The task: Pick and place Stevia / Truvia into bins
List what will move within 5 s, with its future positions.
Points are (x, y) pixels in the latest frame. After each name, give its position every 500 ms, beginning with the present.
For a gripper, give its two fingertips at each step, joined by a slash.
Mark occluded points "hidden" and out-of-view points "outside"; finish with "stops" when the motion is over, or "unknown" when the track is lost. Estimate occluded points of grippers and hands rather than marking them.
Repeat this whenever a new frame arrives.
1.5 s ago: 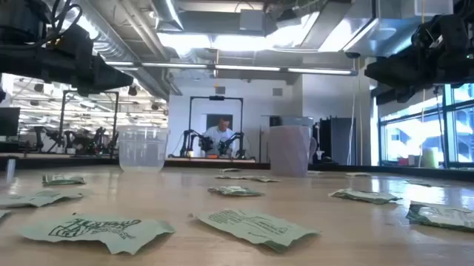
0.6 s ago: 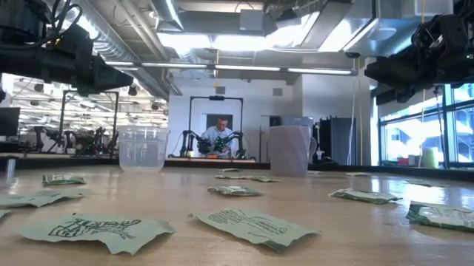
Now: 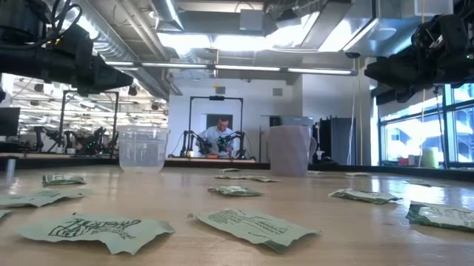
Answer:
robot's left gripper: (132, 84)/(134, 82) (132, 84)/(134, 82) (132, 84)/(134, 82) (133, 83)/(134, 81) (132, 83)/(134, 81) (135, 82)/(133, 78) (135, 83)/(133, 78) (134, 81)/(131, 76) (134, 70)/(128, 65) (148, 66)/(140, 61) (149, 81)/(140, 75)

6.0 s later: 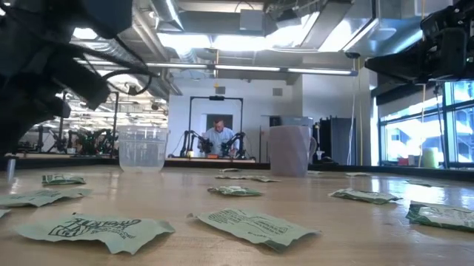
green sweetener packet: hidden hidden hidden hidden hidden hidden hidden hidden (150, 112) (149, 118) (147, 127)
robot's left gripper: outside outside outside outside outside outside outside (29, 139)/(28, 139) (160, 107)/(160, 107) (158, 114)/(158, 114) (154, 122)/(154, 123)

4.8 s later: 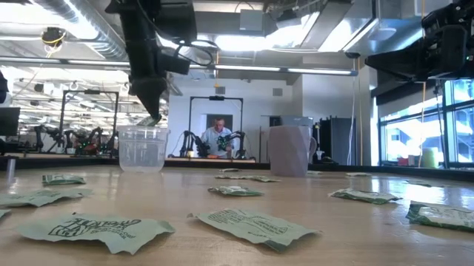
green sweetener packet: (149, 121) (144, 136) (141, 147) (140, 157) (139, 166) stops
robot's left gripper: (156, 118)/(156, 118) (151, 134)/(151, 134) (148, 140)/(149, 140) (144, 132)/(144, 134) (145, 86)/(144, 85) (123, 115)/(114, 116) (86, 162)/(77, 164) (92, 164)/(86, 165) (85, 165)/(74, 167) (70, 185)/(62, 187) (68, 187)/(63, 189)

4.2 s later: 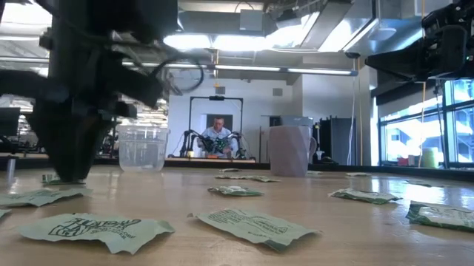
green sweetener packet: (64, 180) (67, 175) (70, 170) (73, 165) (109, 102) (147, 80) (156, 97) (150, 120) (148, 135) (149, 147) (152, 159)
robot's left gripper: (79, 177)/(69, 180) (68, 186)/(61, 189) (70, 187)/(66, 188) (84, 165)/(84, 165) (114, 100)/(114, 100) (168, 63)/(168, 63) (165, 93)/(165, 93) (154, 116)/(154, 116) (151, 131)/(151, 131) (154, 118)/(154, 119) (166, 90)/(164, 89)

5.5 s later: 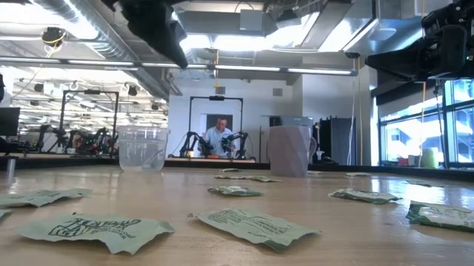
green sweetener packet: (234, 177) (234, 177) (234, 177) (234, 177) (234, 177) (233, 175) (216, 147) (177, 117) (154, 129) (149, 136) (143, 143)
robot's left gripper: (185, 66)/(183, 64) (217, 88)/(217, 86) (224, 147)/(224, 149) (221, 169)/(221, 171) (220, 176)/(219, 177) (219, 179)/(219, 179) (202, 151)/(202, 151) (168, 108)/(168, 108) (144, 125)/(144, 125) (142, 130)/(142, 130) (137, 128)/(138, 130)

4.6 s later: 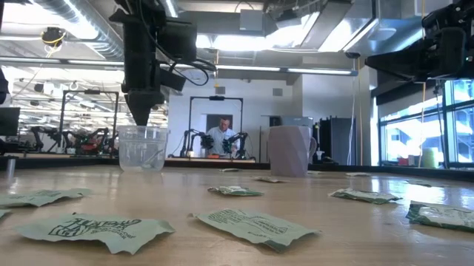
green sweetener packet: (149, 137) (142, 145) (135, 153) (132, 156) stops
green sweetener packet: (230, 170) (230, 170) (230, 170) (230, 170) (230, 170) (230, 170) (230, 169) (231, 168) (230, 169) (229, 148) (201, 99)
robot's left gripper: (142, 130)/(142, 130) (137, 128)/(137, 130) (169, 114)/(170, 116) (220, 105)/(222, 104) (225, 144)/(227, 144) (227, 161)/(230, 162) (224, 168)/(226, 169) (223, 171)/(225, 172) (224, 172)/(224, 172) (226, 143)/(226, 143) (195, 98)/(195, 98)

